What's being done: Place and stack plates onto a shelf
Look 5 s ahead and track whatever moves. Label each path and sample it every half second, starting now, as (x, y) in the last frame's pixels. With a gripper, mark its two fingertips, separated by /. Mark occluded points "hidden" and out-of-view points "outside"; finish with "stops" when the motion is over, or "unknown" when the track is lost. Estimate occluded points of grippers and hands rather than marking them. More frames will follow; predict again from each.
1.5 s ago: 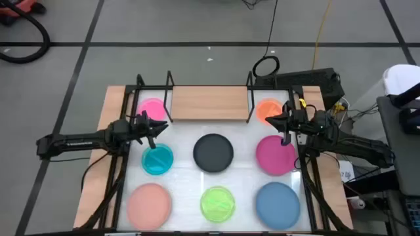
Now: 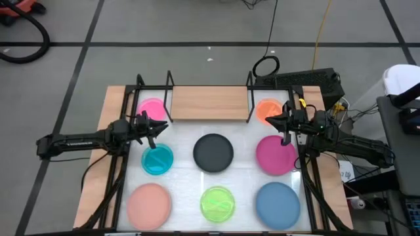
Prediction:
robot's right gripper: (266, 118)/(266, 118) (266, 118)/(266, 118) (266, 118)/(266, 118) (266, 118)/(266, 118) (266, 118)/(266, 118) (266, 118)/(266, 118) (276, 110)/(276, 110) (268, 115)/(268, 114) (254, 112)/(254, 112) (268, 112)/(268, 112) (266, 137)/(266, 134)

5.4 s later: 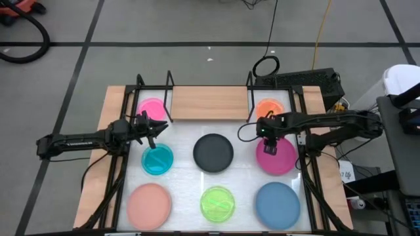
large magenta plate: (276, 155) (276, 155) (274, 154) (263, 155) (252, 151) (237, 144) (214, 109) (191, 87) (191, 90) (190, 93) (192, 98)
robot's right gripper: (265, 142)/(267, 135) (264, 140)/(265, 133) (265, 137)/(265, 135) (265, 136)/(265, 136) (263, 133)/(263, 133) (246, 122)/(246, 122) (226, 88)/(226, 88) (207, 75)/(207, 75) (204, 84)/(204, 84) (206, 84)/(206, 84) (207, 88)/(207, 88)

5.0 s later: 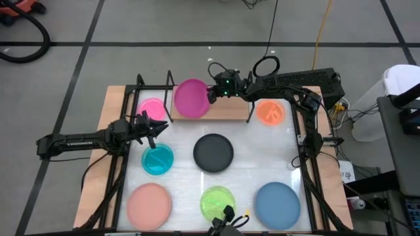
large magenta plate: (192, 98) (198, 105) (207, 130) (209, 138) (213, 153) (214, 153) (217, 153) stops
robot's right gripper: (207, 88)/(207, 88) (207, 88)/(208, 88) (207, 90)/(207, 89) (203, 101)/(204, 98) (212, 144)/(210, 138) (227, 150)/(225, 144) (232, 157)/(229, 151) (232, 171)/(229, 165) (224, 174)/(222, 168) (215, 177)/(214, 171) (216, 174)/(216, 170)

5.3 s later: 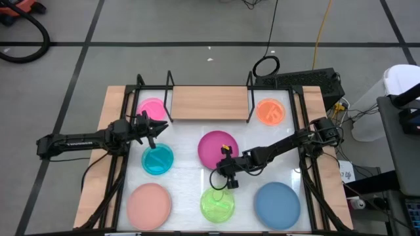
large magenta plate: (218, 150) (216, 150) (213, 150) (206, 143) (201, 102) (194, 96) stops
robot's right gripper: (217, 171)/(217, 169) (217, 169)/(217, 169) (216, 168)/(216, 168) (209, 161)/(209, 161) (201, 119)/(201, 119) (192, 110)/(192, 110) (191, 115)/(191, 115) (191, 115)/(191, 113) (197, 108)/(197, 104) (236, 126)/(236, 123) (244, 125)/(244, 122)

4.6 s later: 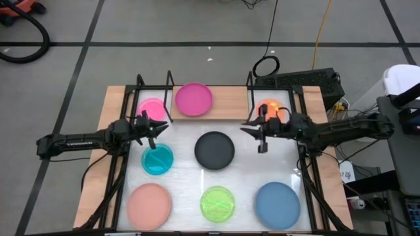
black plate: (215, 151) (215, 151) (215, 151) (215, 151) (215, 151) (215, 151) (214, 149) (214, 146) (211, 136) (197, 101) (192, 92)
robot's left gripper: (168, 123)/(169, 126) (168, 122)/(169, 125) (161, 114)/(161, 118) (183, 124)/(183, 128) (191, 139)/(191, 143) (199, 162)/(198, 165) (204, 165)/(202, 168) (205, 162)/(204, 164) (203, 154)/(202, 154) (192, 117)/(192, 117) (190, 110)/(190, 110)

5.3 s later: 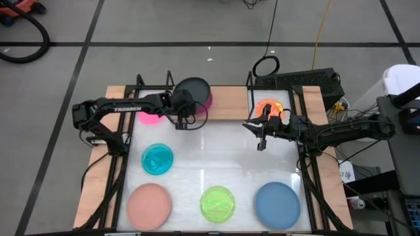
robot's left gripper: (191, 110)/(190, 110) (192, 110)/(192, 112) (191, 109)/(191, 114) (192, 104)/(193, 110) (186, 114)/(187, 121) (185, 118)/(186, 124) stops
robot's right gripper: (243, 123)/(243, 121) (243, 123)/(243, 120) (243, 123)/(243, 120) (243, 123)/(243, 120) (242, 123)/(243, 121) (242, 123)/(243, 121) (240, 121)/(241, 118) (255, 159)/(254, 156) (259, 168)/(259, 166) (257, 162)/(257, 162) (261, 169)/(260, 169)

